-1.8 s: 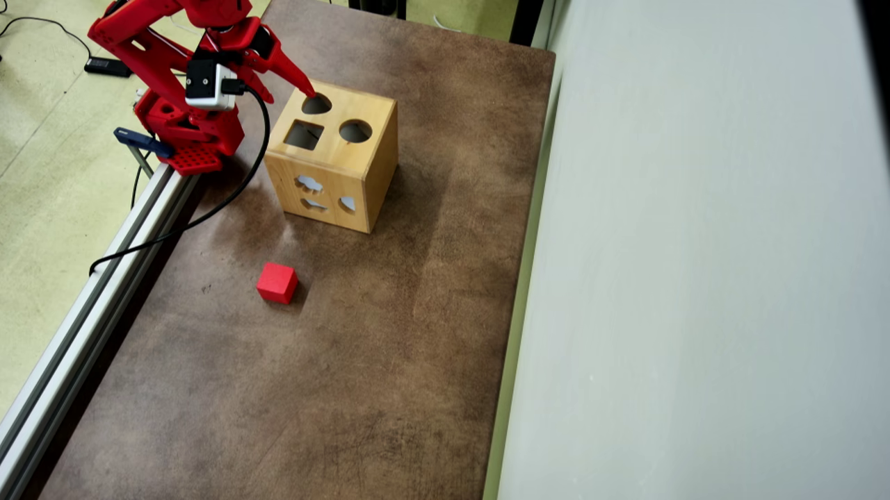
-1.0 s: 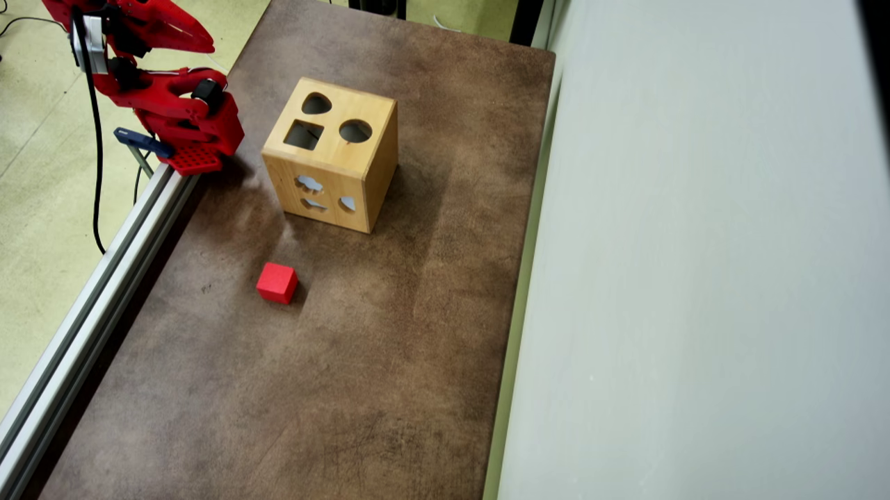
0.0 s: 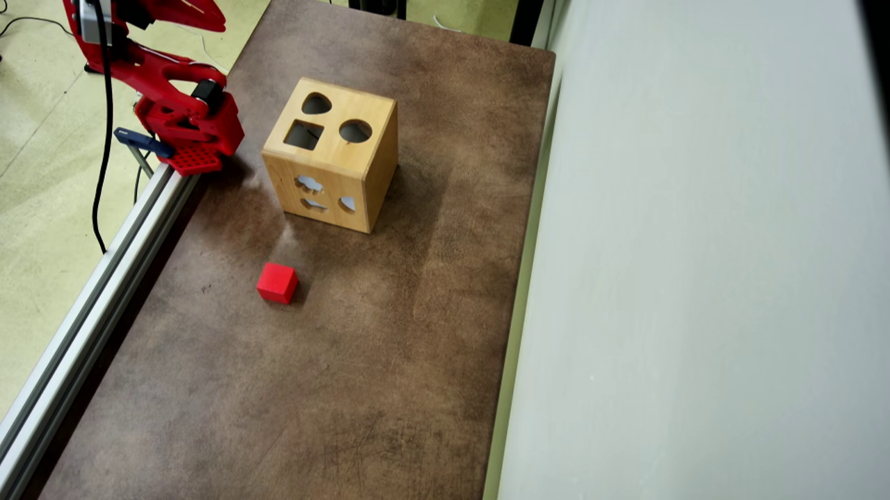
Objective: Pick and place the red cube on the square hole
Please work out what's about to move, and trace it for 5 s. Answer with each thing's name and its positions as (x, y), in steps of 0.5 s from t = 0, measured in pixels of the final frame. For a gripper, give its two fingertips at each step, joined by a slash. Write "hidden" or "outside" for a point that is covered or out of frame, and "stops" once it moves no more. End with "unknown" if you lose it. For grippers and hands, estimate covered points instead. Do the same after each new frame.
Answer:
gripper: (234, 38)/(234, 36) (241, 89)/(241, 89) (230, 147)/(231, 148) (232, 169)/(233, 170) (229, 212)/(231, 213) (236, 225)/(238, 226) (246, 223)/(248, 224) (247, 223)/(253, 225) (246, 224)/(280, 233) stops

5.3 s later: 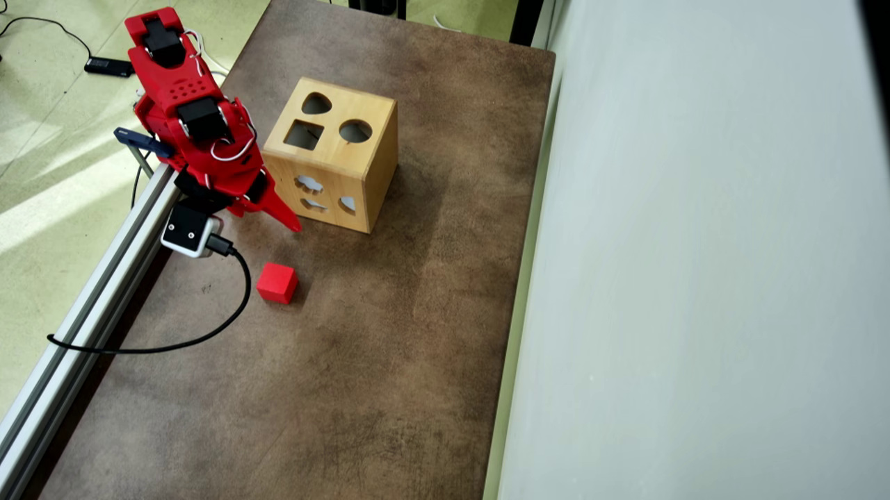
gripper: (244, 218)/(282, 235) (247, 224)/(285, 242) (250, 232)/(287, 251) (256, 244)/(292, 263) (260, 252)/(295, 271) (260, 253)/(296, 268) (257, 265)/(294, 280) (256, 271)/(293, 286) (257, 275)/(294, 290) (257, 275)/(292, 289) (257, 275)/(277, 283)

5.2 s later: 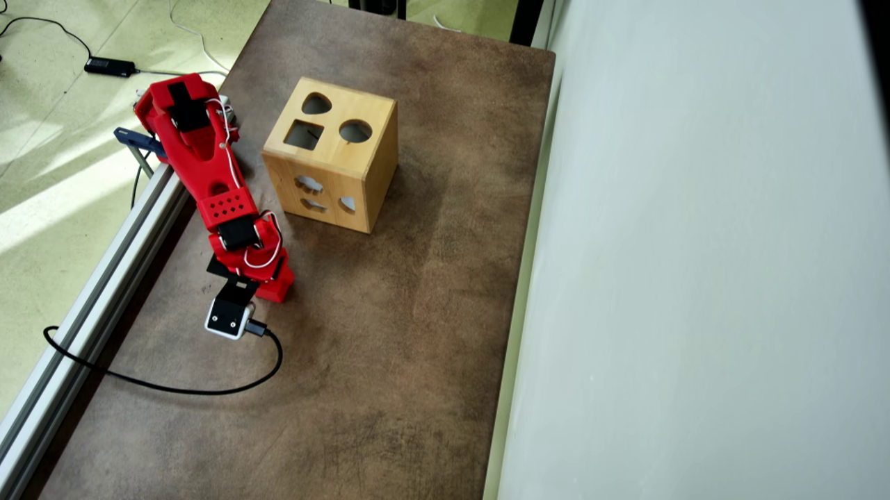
red cube: (274, 283) (271, 283) (260, 261) (246, 243) (231, 226) (217, 210) (245, 180) (284, 147) (310, 125) stops
gripper: (257, 275)/(277, 283) (256, 275)/(277, 283) (247, 256)/(268, 265) (231, 235)/(253, 244) (216, 228)/(237, 238) (208, 203)/(225, 214) (240, 166)/(258, 172) (272, 144)/(289, 148) (300, 118)/(318, 119) stops

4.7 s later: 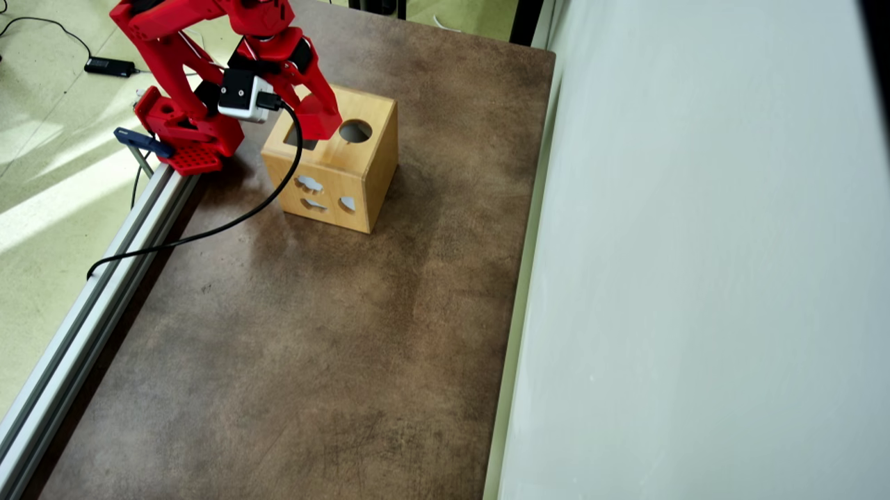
red cube: (317, 118) (311, 121) (309, 117) (308, 117) (306, 120) (303, 125) stops
gripper: (304, 113)/(324, 116) (296, 114)/(316, 118) (296, 110)/(317, 114) (294, 112)/(314, 116) (292, 113)/(313, 116) (289, 116)/(309, 120) stops

